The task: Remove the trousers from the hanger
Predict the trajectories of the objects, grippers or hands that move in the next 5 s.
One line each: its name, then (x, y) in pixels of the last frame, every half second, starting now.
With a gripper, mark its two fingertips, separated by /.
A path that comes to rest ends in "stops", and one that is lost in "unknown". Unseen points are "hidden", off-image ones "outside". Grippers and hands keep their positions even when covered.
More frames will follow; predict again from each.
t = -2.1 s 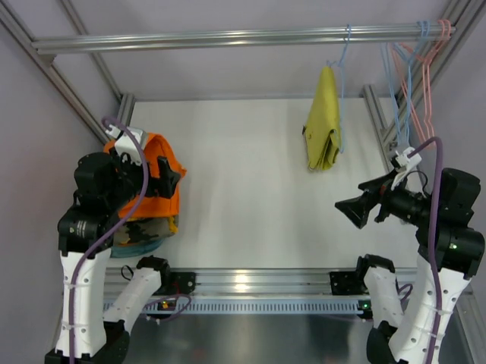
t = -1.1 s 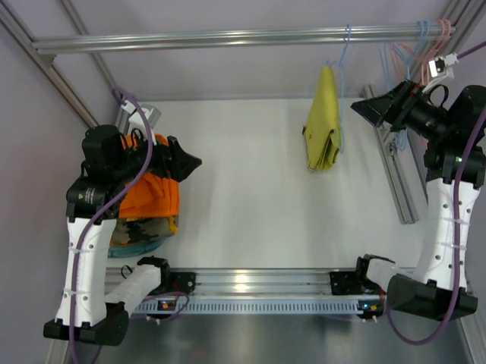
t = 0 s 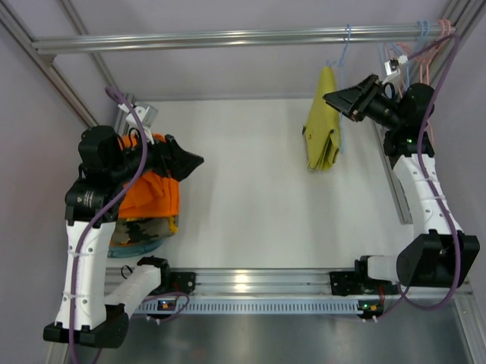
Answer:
yellow-green trousers: (323, 125) (322, 130) (323, 121) (316, 117) (309, 120) (317, 126) (337, 125) (347, 125) (355, 126) stops
light blue wire hanger: (339, 91) (339, 93) (340, 83) (338, 82) (334, 89) (336, 91) (354, 85) (365, 79) (369, 77) stops
robot's left gripper: (180, 148)/(202, 159) (180, 149)/(202, 160) (181, 151)/(203, 162) (181, 156)/(203, 171) (189, 142)/(211, 163) (259, 152)/(277, 178) (285, 166)/(304, 189) (303, 164)/(322, 186) (309, 157)/(329, 178) (307, 163)/(326, 186) (306, 156)/(327, 177)
robot's right gripper: (324, 95)/(326, 100) (325, 94)/(325, 94) (328, 82)/(328, 82) (328, 79)/(328, 79) (322, 94)/(322, 94) (323, 93)/(323, 93) (335, 82)/(335, 82) (349, 68)/(349, 68) (352, 68)/(352, 68) stops

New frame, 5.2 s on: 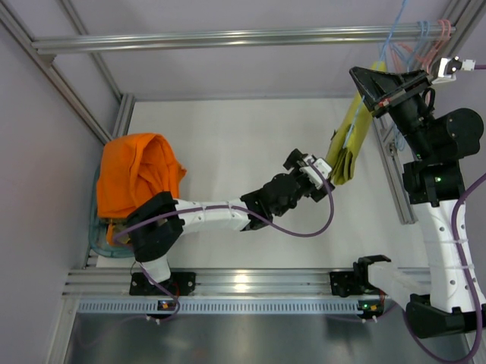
yellow-green trousers: (354, 126) (353, 125) (352, 125) (350, 128) (349, 130) (348, 132) (340, 130) (328, 131) (310, 122) (245, 97) (120, 132)
light blue wire hanger: (369, 77) (369, 77) (369, 77) (367, 80) (365, 83) (365, 86) (359, 95) (350, 111) (333, 122) (320, 140) (314, 150)
robot's left gripper: (308, 154)/(329, 176) (309, 156)/(329, 178) (307, 150)/(328, 171) (314, 153)/(335, 176) (314, 147)/(335, 168) (323, 127)/(346, 147) (331, 131)/(333, 133) (311, 122)/(313, 124) (297, 83)/(299, 84) (226, 30)/(229, 30) (58, 76)/(60, 75)
robot's right gripper: (354, 68)/(354, 68) (354, 68)/(354, 68) (354, 68)/(354, 68) (350, 73)/(350, 73) (351, 74)/(351, 74) (350, 76)/(350, 76) (346, 80)/(346, 80) (331, 112)/(331, 112) (321, 148)/(321, 148) (315, 170)/(315, 170) (314, 178)/(314, 178)

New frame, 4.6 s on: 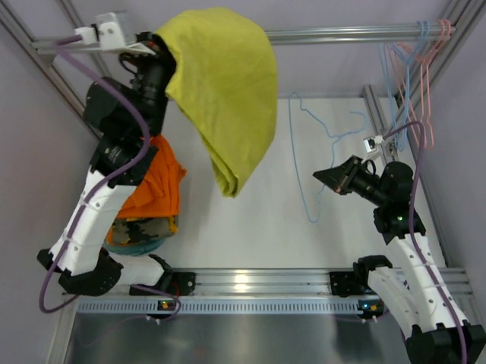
yellow-green trousers: (224, 89) (83, 147) (65, 225) (105, 214) (130, 201) (141, 200) (149, 203) stops
light blue wire hanger: (317, 146) (314, 152) (313, 152) (312, 154) (314, 151) (316, 150) (317, 152) (342, 123) (360, 95) (376, 83) (384, 81)
robot's left gripper: (185, 23)/(188, 23) (22, 112)/(24, 110) (2, 209)/(5, 206) (57, 185)/(59, 184) (94, 155)/(99, 153) (95, 164)/(122, 157) (94, 161)/(129, 157) (105, 150)/(140, 146) (110, 149)/(143, 146) (111, 153)/(145, 150) (120, 154)/(151, 150)
robot's right gripper: (314, 173)/(314, 173) (314, 179)/(314, 179) (314, 178)/(314, 178) (313, 181)/(313, 181) (317, 178)/(317, 178) (318, 178)/(318, 178) (321, 180)/(321, 180) (339, 158)/(339, 158) (354, 114)/(354, 114) (364, 98)/(364, 98) (377, 100)/(377, 100)

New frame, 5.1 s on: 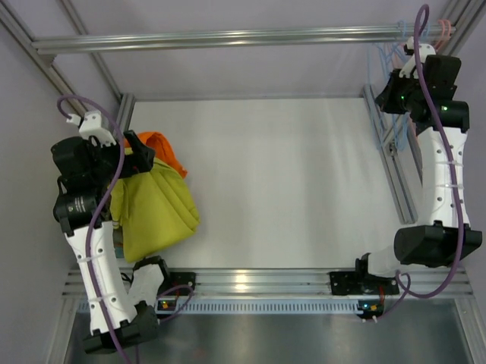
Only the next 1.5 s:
robot's left gripper: (123, 155)/(153, 152) (124, 152)/(154, 150) (110, 121)/(142, 120) (175, 113)/(204, 122)
robot's right gripper: (378, 100)/(378, 100) (363, 113)/(386, 115) (370, 119)/(403, 118) (342, 149)/(367, 142)

